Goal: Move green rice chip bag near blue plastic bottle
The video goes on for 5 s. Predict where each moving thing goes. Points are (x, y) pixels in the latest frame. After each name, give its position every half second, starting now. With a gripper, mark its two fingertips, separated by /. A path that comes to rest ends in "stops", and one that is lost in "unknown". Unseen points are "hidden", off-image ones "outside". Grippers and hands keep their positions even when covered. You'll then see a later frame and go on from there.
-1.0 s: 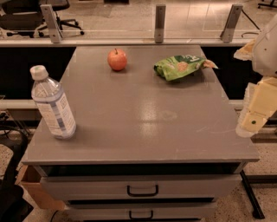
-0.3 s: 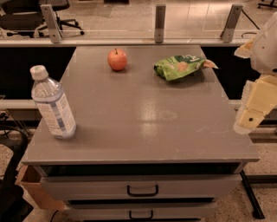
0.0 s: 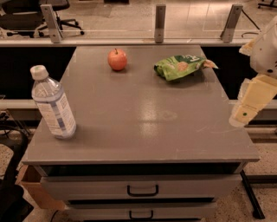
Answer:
robot gripper: (234, 123)/(240, 50) (223, 113)/(243, 45) (210, 95)/(240, 30) (196, 92)/(225, 31) (181, 90)/(211, 33) (171, 89)/(199, 36) (162, 89)/(186, 40) (155, 89)/(179, 44) (155, 91)/(180, 48) (156, 90)/(182, 47) (157, 86)/(185, 45)

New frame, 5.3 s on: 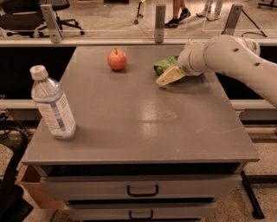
green rice chip bag: (184, 68) (183, 67) (183, 65) (183, 65) (183, 65) (178, 60) (173, 50) (169, 38) (171, 38) (157, 58) (144, 78)
robot gripper: (158, 83)/(188, 44) (162, 79)/(183, 49) (166, 75)/(178, 54) (167, 72)/(176, 57) (168, 68)/(174, 59) (164, 62)/(171, 53) (160, 51)/(167, 41) (158, 38)/(165, 29) (160, 38)/(167, 27) (147, 59)/(154, 45) (133, 81)/(141, 63)

